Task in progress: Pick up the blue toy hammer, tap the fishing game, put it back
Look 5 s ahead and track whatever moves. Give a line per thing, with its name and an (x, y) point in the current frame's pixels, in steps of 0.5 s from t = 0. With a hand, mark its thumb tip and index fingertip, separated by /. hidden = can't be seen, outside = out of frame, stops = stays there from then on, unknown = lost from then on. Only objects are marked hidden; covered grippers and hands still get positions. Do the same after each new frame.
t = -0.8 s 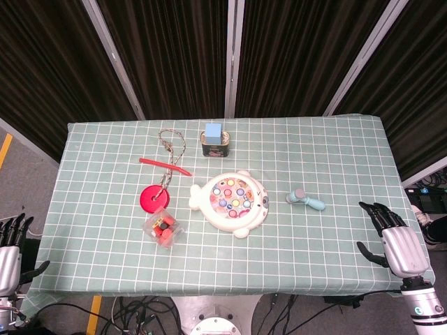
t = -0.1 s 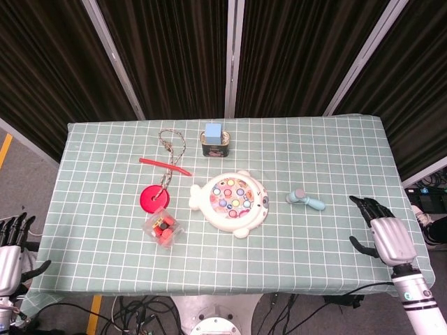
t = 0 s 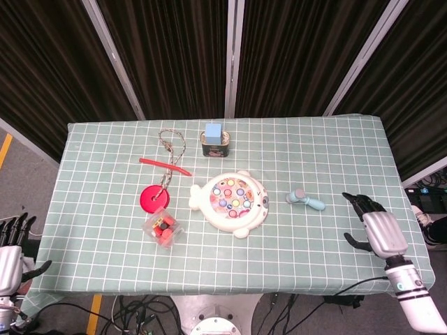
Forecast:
blue toy hammer: (305, 200) (305, 200) (305, 200) (305, 200) (305, 200) (304, 200) (302, 198) (291, 195) (261, 198) (260, 199) (256, 196)
right robot hand: (344, 233)/(342, 193) (322, 214)/(318, 183) (302, 207)/(300, 187) (301, 204)/(300, 188) (300, 203)/(301, 190) (300, 202)/(301, 191) (299, 200)/(300, 190) (288, 198)/(287, 188) (261, 200)/(255, 189) (260, 202)/(254, 191) (255, 200)/(250, 188)

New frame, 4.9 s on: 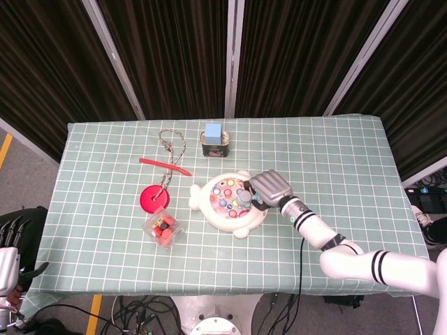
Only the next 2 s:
blue toy hammer: (254, 197) (265, 193) (282, 194) (297, 202) (298, 206)
right robot hand: (253, 200)/(247, 189) (265, 196)/(260, 185) (281, 197)/(278, 186) (300, 204)/(296, 186) (309, 207)/(300, 177)

